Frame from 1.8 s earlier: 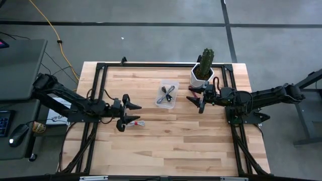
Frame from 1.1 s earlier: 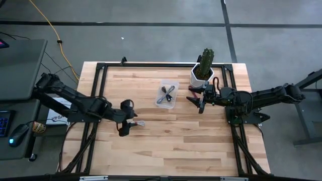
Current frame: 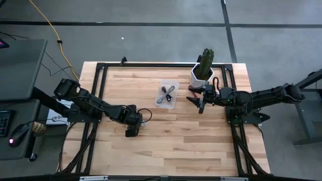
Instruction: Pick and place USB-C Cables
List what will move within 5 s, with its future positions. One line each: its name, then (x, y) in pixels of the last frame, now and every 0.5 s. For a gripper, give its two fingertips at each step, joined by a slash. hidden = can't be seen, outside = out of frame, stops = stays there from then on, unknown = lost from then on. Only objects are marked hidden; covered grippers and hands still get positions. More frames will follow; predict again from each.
white cable with red tie: (134, 123) (134, 123) (134, 123) hidden hidden (152, 105) (155, 102) (148, 102) (148, 102) (150, 103) (157, 103)
robot's left gripper: (137, 119)/(137, 127) (137, 119)/(137, 127) (137, 122)/(137, 125) (137, 123)/(137, 124) (140, 119)/(140, 120) (159, 105)/(159, 106) (157, 101)/(157, 102) (151, 101)/(151, 102) (151, 102)/(151, 102) (151, 102)/(151, 102) (160, 104)/(160, 105)
robot's right gripper: (186, 97)/(189, 90) (186, 97)/(188, 90) (186, 97)/(188, 90) (186, 97)/(188, 90) (186, 97)/(188, 90) (186, 98)/(189, 90) (186, 98)/(189, 90) (186, 97)/(189, 90) (186, 97)/(189, 90) (186, 97)/(189, 90) (173, 102)/(175, 94)

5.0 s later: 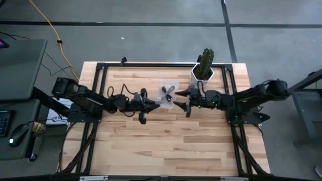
white cable with red tie: (157, 103) (161, 106) (161, 107) (161, 106) (162, 106) (166, 108) stops
robot's left gripper: (160, 104)/(160, 105) (163, 107)/(163, 108) (163, 108)/(163, 109) (164, 108)/(164, 109) (164, 107)/(164, 108) (169, 110)/(169, 111) (169, 110)/(169, 111) (169, 110)/(169, 111) (169, 110)/(169, 111) (168, 109)/(169, 112) (168, 108)/(168, 116)
robot's right gripper: (173, 102)/(175, 94) (163, 110)/(163, 102) (160, 114)/(159, 106) (163, 115)/(162, 106) (162, 113)/(162, 104) (161, 115)/(161, 106) (162, 118)/(161, 109) (162, 117)/(161, 109) (162, 113)/(162, 113) stops

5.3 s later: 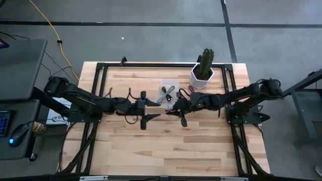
white cable with red tie: (169, 109) (180, 103) (192, 97) (180, 92) (171, 88) (171, 88) (171, 88) (170, 88) (169, 88) (168, 90) (168, 93)
robot's left gripper: (161, 106)/(162, 114) (148, 98)/(148, 106) (139, 94)/(140, 102) stops
robot's right gripper: (166, 113)/(166, 112) (183, 101)/(183, 101) (185, 100)/(185, 99) (175, 95)/(175, 94) (171, 89)/(172, 89) (171, 90)/(171, 89) (171, 90)/(171, 90) (170, 91)/(171, 90) (169, 91)/(169, 90) (164, 96)/(165, 95) (165, 99)/(166, 99)

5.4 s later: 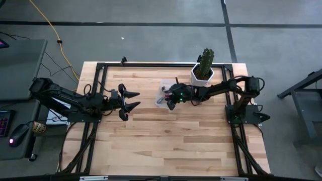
robot's right gripper: (165, 99)/(166, 98) (165, 99)/(167, 97) (164, 99)/(168, 94) (167, 99)/(170, 92) (177, 101)/(179, 93) (182, 107)/(182, 98) (182, 107)/(182, 98) (179, 107)/(180, 99) (191, 98)/(197, 93) stops

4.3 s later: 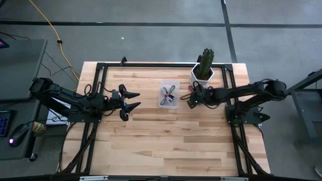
red coiled cable: (194, 94) (194, 94) (194, 94) (194, 94) (194, 94) (191, 95) (188, 96) (187, 98) (186, 100) (185, 98) (179, 94)
robot's right gripper: (192, 98)/(198, 94) (193, 98)/(199, 95) (192, 98)/(198, 95) (194, 97)/(195, 97) (194, 97)/(195, 97) (193, 96)/(193, 96) (190, 101)/(190, 101) (186, 106)/(186, 106) (185, 100)/(185, 100) (184, 100)/(184, 100) (174, 94)/(174, 94)

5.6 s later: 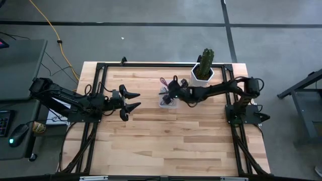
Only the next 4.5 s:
red coiled cable: (167, 86) (167, 87) (167, 89) (167, 90) (167, 90) stops
robot's right gripper: (168, 88)/(168, 88) (170, 90)/(170, 90) (170, 92)/(170, 92) (170, 93)/(170, 92) (169, 93)/(170, 93) (168, 93)/(170, 92) (167, 93)/(172, 91) (165, 92)/(170, 91) (168, 90)/(171, 87) (185, 93)/(189, 89)

